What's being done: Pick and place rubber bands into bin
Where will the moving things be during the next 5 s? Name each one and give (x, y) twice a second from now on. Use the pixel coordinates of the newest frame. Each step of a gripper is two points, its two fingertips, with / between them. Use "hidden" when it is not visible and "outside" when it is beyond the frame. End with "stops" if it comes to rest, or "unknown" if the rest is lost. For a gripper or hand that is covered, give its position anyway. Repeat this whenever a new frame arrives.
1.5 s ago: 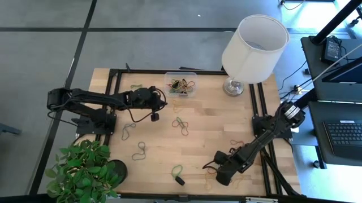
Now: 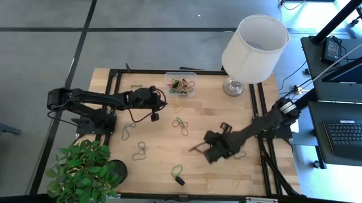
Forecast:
robot's left gripper: (167, 104)/(167, 104) (168, 106)/(168, 106) (169, 105)/(169, 106) (168, 104)/(168, 104) (168, 104)/(168, 104) (168, 104)/(168, 105) (168, 105)/(168, 105) (168, 104)/(168, 104) (169, 100)/(169, 101) (164, 88)/(164, 88) (149, 76)/(149, 76)
robot's right gripper: (214, 139)/(214, 139) (194, 109)/(194, 109) (180, 78)/(180, 78) (179, 76)/(179, 76) (180, 83)/(181, 82) (185, 87)/(187, 84) (190, 85)/(191, 83) (207, 117)/(207, 117) (212, 124)/(212, 123) stops

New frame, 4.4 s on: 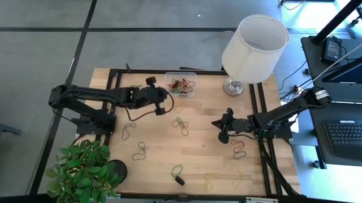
robot's left gripper: (168, 92)/(168, 92) (149, 74)/(149, 74) (151, 83)/(151, 83) (142, 85)/(143, 88) (140, 83)/(142, 86) (139, 86)/(141, 89) (138, 87)/(138, 87) (137, 87)/(137, 87) (141, 85)/(141, 85) (151, 80)/(151, 80) (171, 80)/(171, 80)

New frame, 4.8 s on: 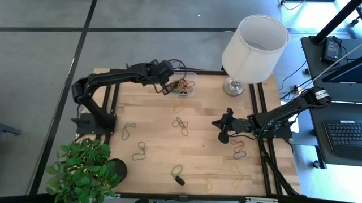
robot's left gripper: (166, 77)/(166, 77) (172, 87)/(172, 87) (171, 88)/(172, 90) (169, 85)/(171, 88) (170, 97)/(170, 97) (159, 109)/(159, 109) (156, 110)/(156, 110) stops
robot's right gripper: (212, 124)/(212, 123) (211, 124)/(212, 123) (211, 124)/(212, 123) (211, 124)/(212, 123) (211, 124)/(212, 123) (212, 124)/(212, 124) (225, 124)/(225, 124) (237, 141)/(238, 141) (240, 144)/(243, 141) (243, 144)/(246, 141) (237, 142)/(237, 142)

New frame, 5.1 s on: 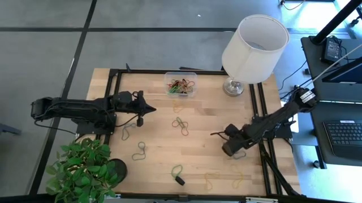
robot's left gripper: (156, 110)/(156, 110) (156, 110)/(156, 110) (156, 110)/(156, 110) (156, 110)/(156, 110) (156, 110)/(156, 110) (156, 110)/(156, 110) (156, 112)/(156, 113) (154, 114)/(154, 114) (151, 130)/(151, 130) (145, 141)/(144, 142) (142, 141)/(142, 145)
robot's right gripper: (233, 141)/(233, 141) (211, 119)/(211, 119) (191, 85)/(191, 85) (182, 80)/(182, 80) (188, 84)/(189, 84) (189, 88)/(190, 86) (192, 97)/(193, 97) (204, 126)/(204, 126) stops

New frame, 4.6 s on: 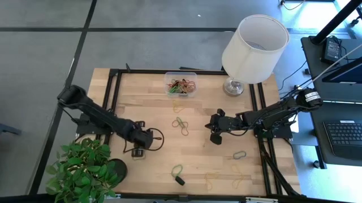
gray rubber band: (140, 152) (140, 152) (140, 152) hidden hidden hidden hidden hidden (176, 89) stops
robot's left gripper: (144, 141)/(144, 143) (141, 141)/(141, 145) (143, 142)/(143, 142) (157, 122)/(157, 122) (173, 87)/(173, 87) (178, 80)/(178, 80) (178, 85)/(178, 87) (172, 87)/(172, 90) (164, 90)/(164, 91) (151, 112)/(151, 112) (151, 116)/(151, 116)
robot's right gripper: (205, 127)/(205, 127) (205, 127)/(205, 127) (205, 127)/(205, 127) (205, 127)/(205, 127) (205, 127)/(205, 127) (205, 126)/(205, 125) (205, 126)/(205, 125) (205, 126)/(205, 125) (206, 126)/(206, 126) (210, 129)/(210, 129) (226, 143)/(227, 143)

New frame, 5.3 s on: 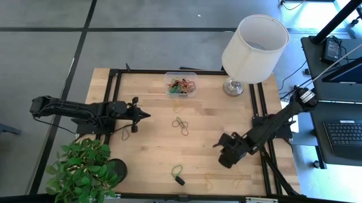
yellow rubber band: (210, 180) hidden hidden hidden hidden hidden hidden (177, 82) stops
robot's right gripper: (221, 152)/(221, 152) (211, 164)/(211, 164) (210, 176)/(211, 172) (208, 177)/(208, 173) (211, 174)/(211, 174) (209, 162)/(209, 161) (198, 128)/(198, 128) (183, 83)/(183, 83) (184, 80)/(184, 80) (185, 84)/(186, 83) (188, 86)/(191, 82)

